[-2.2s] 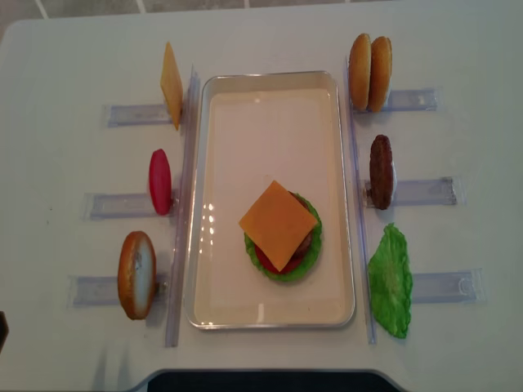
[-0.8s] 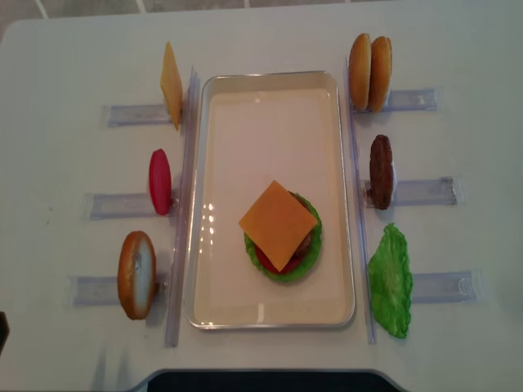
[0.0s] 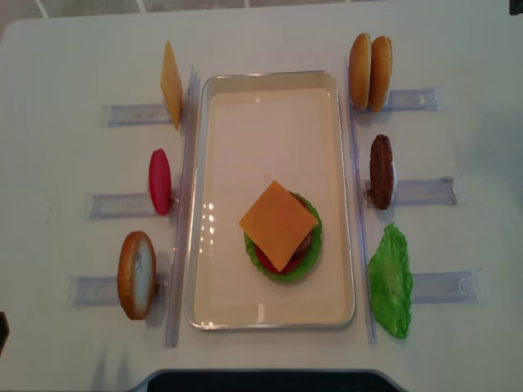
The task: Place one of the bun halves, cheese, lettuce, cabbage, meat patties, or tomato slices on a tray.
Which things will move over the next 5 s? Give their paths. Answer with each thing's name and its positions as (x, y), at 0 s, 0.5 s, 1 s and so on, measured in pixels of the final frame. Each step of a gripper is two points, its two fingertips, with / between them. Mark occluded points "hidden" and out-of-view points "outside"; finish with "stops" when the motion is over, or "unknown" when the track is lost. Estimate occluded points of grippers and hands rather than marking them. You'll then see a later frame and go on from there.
black right gripper: (512, 13)/(521, 11) (480, 12)/(512, 11) outside outside (362, 43)/(397, 42) (355, 45)/(391, 44) (354, 56)/(388, 55) (351, 56)/(385, 55) (349, 58)/(382, 57) (349, 63)/(378, 62) (349, 69)/(373, 67)

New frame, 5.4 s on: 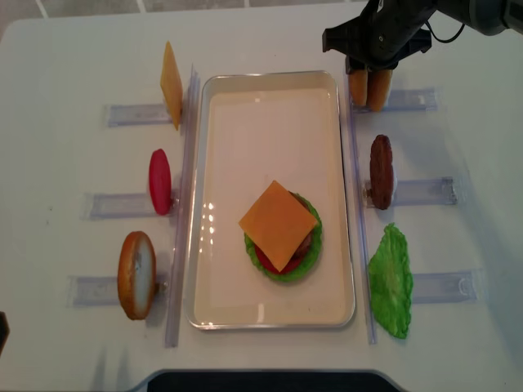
sesame top bun: (359, 69) (360, 60) (359, 48) (385, 79) (369, 166) (315, 226) (274, 239) (269, 213) (269, 194) (263, 213) (271, 218)
black right gripper: (349, 73)/(370, 70) (350, 62)/(373, 60) (347, 49)/(374, 45) (372, 79)/(402, 75) (356, 169)/(384, 169) (299, 230)/(324, 232) (257, 243)/(278, 246) (255, 213)/(273, 224) (260, 188)/(273, 204) (257, 205)/(270, 221) (265, 211)/(278, 224)

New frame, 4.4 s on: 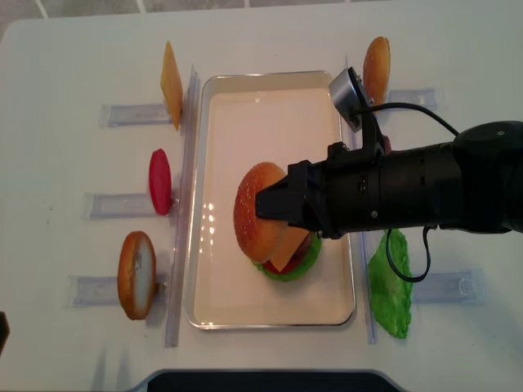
sesame top bun: (262, 212) (271, 218) (275, 217) (277, 216) (278, 216) (280, 214) (283, 212) (287, 216) stops
black right gripper: (256, 204)/(269, 220) (264, 211)/(278, 225) (269, 210)/(282, 224) (272, 209)/(285, 223) (272, 207)/(285, 223) (274, 204)/(291, 217) (276, 194)/(299, 210) (288, 182)/(311, 197) (303, 173)/(325, 188) (345, 166)/(364, 180) outside

